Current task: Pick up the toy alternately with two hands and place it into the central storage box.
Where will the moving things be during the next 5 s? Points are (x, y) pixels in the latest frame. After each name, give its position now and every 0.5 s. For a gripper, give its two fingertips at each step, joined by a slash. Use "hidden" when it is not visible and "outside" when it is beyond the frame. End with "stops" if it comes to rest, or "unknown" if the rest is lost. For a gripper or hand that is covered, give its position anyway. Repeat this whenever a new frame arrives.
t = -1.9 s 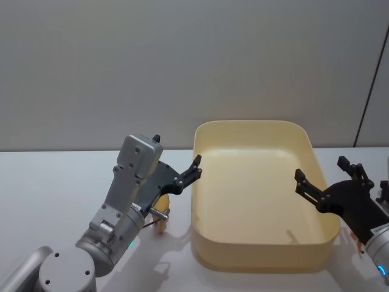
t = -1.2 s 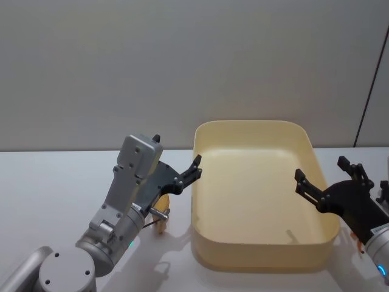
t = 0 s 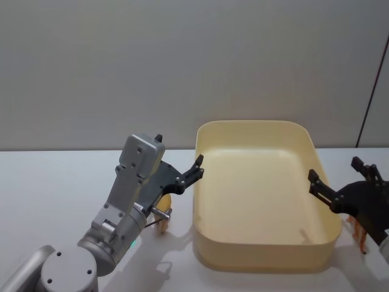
orange toy tiger: (357, 215) (357, 215) (357, 215) (357, 215) (357, 215) (357, 215) (358, 211) (363, 179) (333, 142) (281, 176) (271, 187)
robot's right gripper: (311, 169)/(352, 156) (333, 172)/(374, 160) (354, 195)/outside (353, 207)/outside (342, 213)/(381, 203) (345, 213)/(371, 207) (352, 212)/(364, 209) (356, 183)/(369, 180) (328, 139)/(340, 137) (283, 129)/(306, 123) (285, 129)/(324, 119)

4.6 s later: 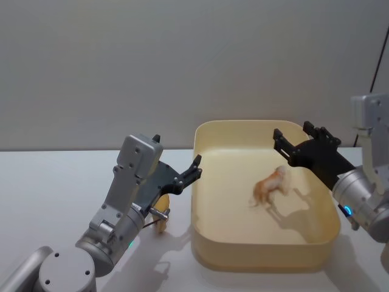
black toy panther: hidden hidden (385, 194) (385, 194) (386, 195) (387, 195) (381, 182) (364, 149) (328, 136) (286, 198) (286, 204)
robot's left gripper: (157, 145)/(195, 164) (157, 145)/(195, 164) (157, 145)/(195, 164) (157, 145)/(195, 164) (157, 145)/(195, 164) (157, 145)/(195, 164) (157, 145)/(195, 164) (157, 145)/(195, 164) (157, 145)/(195, 164) (157, 145)/(195, 164) (146, 153)/(185, 171)
robot's right gripper: (278, 129)/(304, 121) (296, 130)/(335, 121) (358, 144)/outside outside (387, 191)/outside (386, 196)/outside (387, 190)/outside (366, 150)/(380, 148) (324, 135)/(336, 132) (287, 147)/(312, 139) (272, 153)/(309, 141)

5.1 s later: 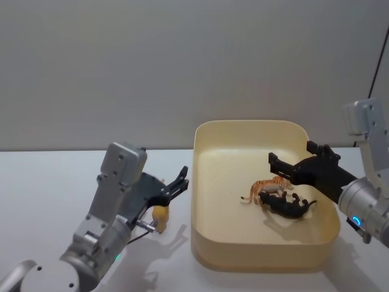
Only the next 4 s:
yellow toy lioness: (161, 204) (161, 204) (161, 204) (161, 204) (161, 202) (162, 187) (164, 161) (183, 155) (214, 162)
robot's left gripper: (142, 158)/(181, 175) (134, 186)/(171, 201) (138, 203)/(173, 218) (142, 207)/(174, 220) (150, 209)/(169, 217) (152, 199)/(163, 203) (148, 167)/(160, 171) (165, 146)/(177, 151) (200, 136)/(211, 143)

